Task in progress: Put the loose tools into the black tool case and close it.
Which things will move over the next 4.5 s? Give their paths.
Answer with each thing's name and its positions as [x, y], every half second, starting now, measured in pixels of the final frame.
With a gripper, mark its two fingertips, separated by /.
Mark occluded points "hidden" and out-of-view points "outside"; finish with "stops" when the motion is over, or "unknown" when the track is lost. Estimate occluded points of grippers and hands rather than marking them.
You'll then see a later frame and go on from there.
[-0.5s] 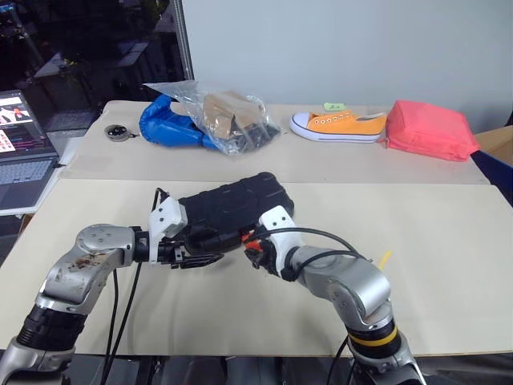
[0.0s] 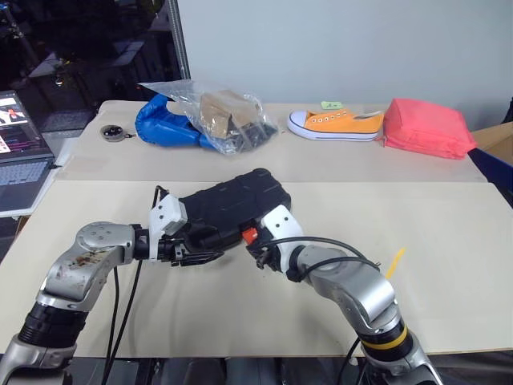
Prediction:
black tool case with orange latch: [230, 211] [230, 211] [231, 210] [228, 209] [224, 208] stops
left gripper: [216, 229]/[224, 253] [217, 229]/[226, 254] [218, 229]/[228, 254] [216, 229]/[226, 254] [214, 229]/[226, 254] [213, 230]/[226, 255] [212, 232]/[226, 257] [211, 233]/[225, 258] [203, 233]/[219, 259] [189, 233]/[210, 260]
right gripper: [257, 232]/[246, 247] [262, 235]/[250, 248] [267, 239]/[254, 249] [260, 233]/[252, 243] [253, 225]/[247, 236] [246, 216]/[239, 228] [244, 215]/[238, 223] [243, 213]/[237, 218] [261, 218]/[253, 230] [293, 228]/[281, 252]

